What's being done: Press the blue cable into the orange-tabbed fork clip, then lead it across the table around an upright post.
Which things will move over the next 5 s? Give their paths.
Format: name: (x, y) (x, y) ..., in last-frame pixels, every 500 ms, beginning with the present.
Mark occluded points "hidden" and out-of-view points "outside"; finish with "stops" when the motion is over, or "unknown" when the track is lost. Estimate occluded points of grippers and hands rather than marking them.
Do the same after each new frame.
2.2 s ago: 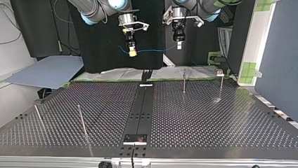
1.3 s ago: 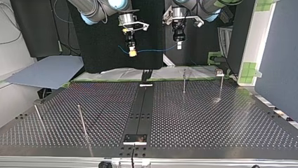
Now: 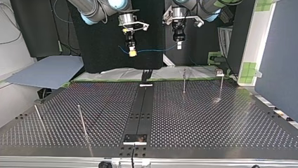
blue cable: (169, 49) (169, 49) (169, 49) (169, 49) (170, 47) (171, 45) (172, 45) (172, 45) (172, 50) (172, 55) (173, 57)
robot's left gripper: (179, 48) (179, 48) (180, 48) (180, 48) (180, 48) (180, 46) (180, 46) (180, 46) (185, 49) (191, 55) (196, 57)
robot's right gripper: (133, 53) (133, 53) (133, 53) (133, 53) (133, 53) (135, 48) (135, 48) (135, 48) (135, 55) (136, 59) (137, 62)

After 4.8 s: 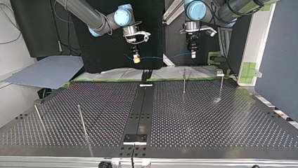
blue cable: (173, 57) (173, 58) (173, 62) (171, 67) (169, 69) (168, 70) (168, 71) (167, 70) (166, 69) (165, 70) (164, 72)
robot's left gripper: (194, 57) (198, 57) (193, 59) (192, 68) (192, 69) (194, 73) (195, 74) (195, 73) (194, 74) (195, 80) (198, 81)
robot's right gripper: (137, 60) (138, 65) (137, 69) (135, 71) (133, 71) (130, 72) (131, 71) (127, 72) (124, 73) (122, 76) (118, 79)

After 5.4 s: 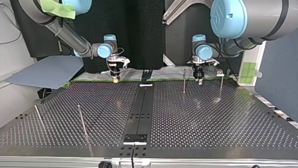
robot's left gripper: (199, 83) (201, 80) (196, 76) (194, 72) (194, 70) (189, 66) (181, 65) (184, 65) (189, 64) (189, 65) (184, 65)
robot's right gripper: (117, 79) (112, 81) stops

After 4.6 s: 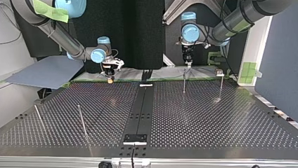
blue cable: (162, 77) (161, 77) (161, 77) (160, 77) (160, 78) (160, 79) (160, 80) (160, 81) (160, 81) (160, 81) (158, 85)
robot's left gripper: (189, 66) (184, 65) (179, 69) (173, 72) (171, 78) (173, 78) (172, 78) (172, 81) (173, 81) (172, 81) (167, 84)

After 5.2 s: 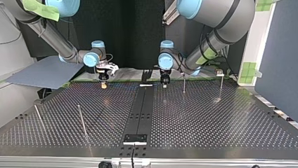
blue cable: (157, 87) (156, 90) (154, 91) (152, 91) (151, 91) (151, 92) (152, 96) (151, 99) (150, 103) (146, 106) (142, 111)
robot's left gripper: (165, 87) (159, 90) (156, 93) (152, 94) (151, 94) (151, 96) (149, 102) (150, 104) (147, 109) (145, 109) (140, 116)
robot's right gripper: (105, 85) (103, 89) (100, 94) (98, 97) (99, 99) (104, 104) (107, 106) (106, 111) (103, 118) (96, 123) (89, 125)

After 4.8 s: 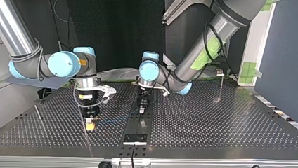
blue cable: (144, 109) (139, 115) (137, 116) (134, 119) (130, 122) (126, 122) (123, 121) (125, 122) (126, 120) (127, 119) (128, 118)
robot's left gripper: (142, 113) (138, 120) (136, 121) (135, 125) (132, 127) (130, 126) (129, 125) (131, 126) (131, 125) (131, 123) (132, 121)
robot's right gripper: (92, 124) (84, 126) (78, 128) (73, 129) (65, 132) (55, 132) (49, 128) (56, 121) (66, 113) (70, 108) (73, 105)

